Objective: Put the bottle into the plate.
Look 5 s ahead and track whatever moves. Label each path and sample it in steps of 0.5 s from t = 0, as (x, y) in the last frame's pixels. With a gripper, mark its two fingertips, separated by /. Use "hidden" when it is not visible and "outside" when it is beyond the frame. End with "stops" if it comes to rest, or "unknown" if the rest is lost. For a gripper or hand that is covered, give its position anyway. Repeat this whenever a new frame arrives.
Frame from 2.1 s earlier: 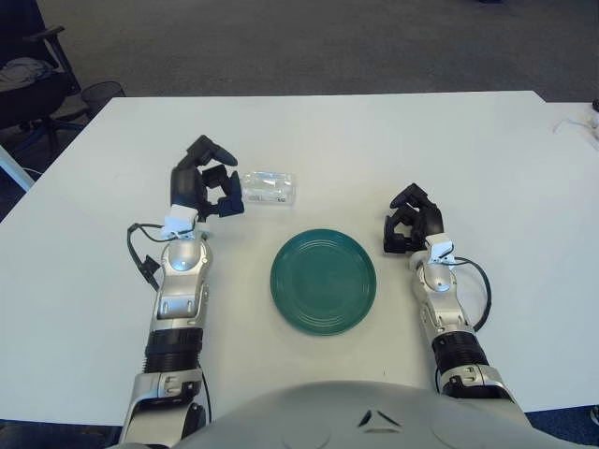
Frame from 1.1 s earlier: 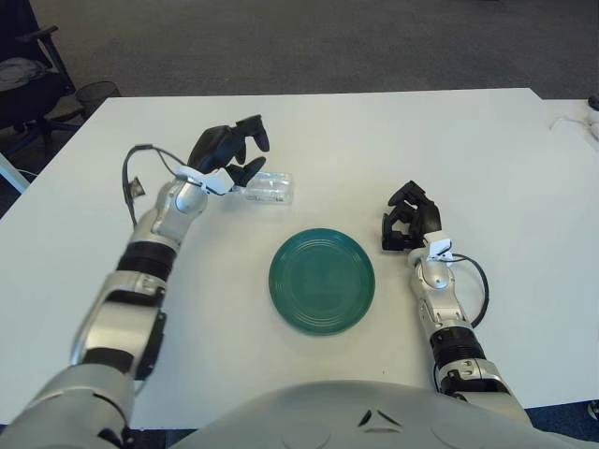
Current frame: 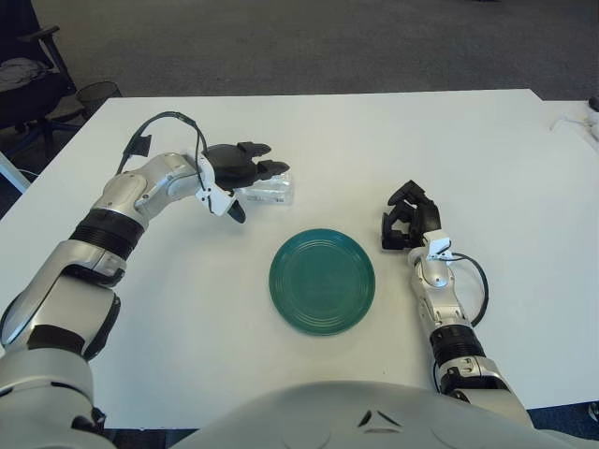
clear plastic bottle with blue cap: (265, 188) (265, 188) (265, 188) (265, 188) (266, 187) (268, 186) (271, 185) (285, 187) (299, 189) (307, 191) (307, 192)
left gripper: (243, 222)/(288, 167) (246, 218)/(292, 161) (249, 218)/(289, 161) (252, 217)/(286, 161) (255, 216)/(286, 161) (257, 215)/(288, 161) (259, 214)/(290, 161) (279, 213)/(302, 167) (298, 213)/(313, 173) (308, 210)/(316, 178) (307, 208)/(316, 179)

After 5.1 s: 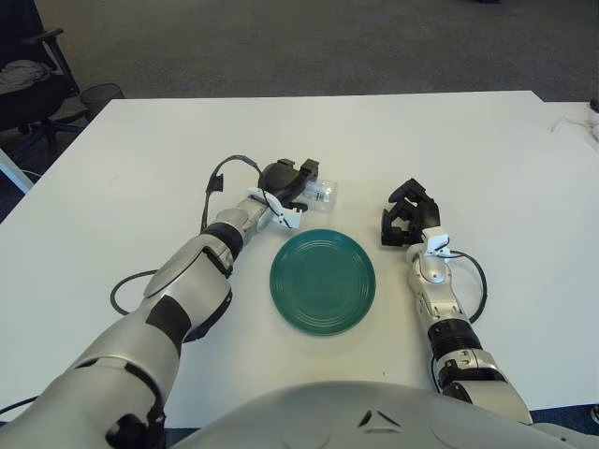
clear plastic bottle with blue cap: (307, 192) (305, 177) (302, 161) (310, 177) (324, 214) (334, 252) (327, 255) (322, 256) (320, 262) (316, 266) (314, 270)
left gripper: (307, 208)/(315, 179) (304, 195)/(314, 163) (302, 182)/(312, 147) (305, 199)/(324, 161) (311, 236)/(346, 195) (314, 263)/(357, 233) (305, 259)/(351, 235) (301, 259)/(348, 238) (298, 266)/(347, 243) (294, 271)/(346, 246) (291, 276)/(350, 246)

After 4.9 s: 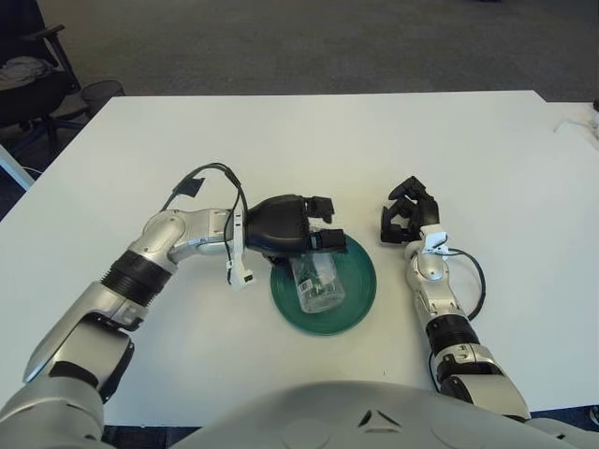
clear plastic bottle with blue cap: (314, 269) (314, 273) (314, 272) (310, 265) (315, 259) (325, 272) (332, 277) stops
left gripper: (291, 276)/(344, 249) (289, 278)/(369, 238) (288, 277)/(371, 233) (286, 274)/(367, 224) (288, 267)/(368, 213) (285, 263)/(370, 224) (285, 262)/(371, 231) (285, 259)/(371, 232) (294, 239)/(368, 209) (319, 176)/(341, 139) (265, 139)/(267, 123)

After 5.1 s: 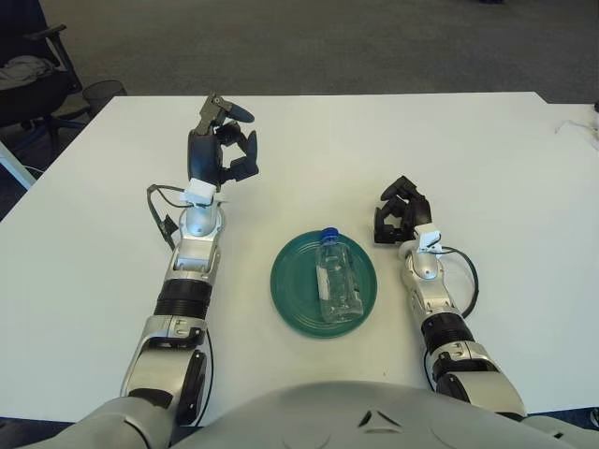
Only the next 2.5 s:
left gripper: (254, 132)/(253, 120) (263, 169)/(262, 159) (264, 189)/(264, 181) (264, 198)/(265, 191) stops

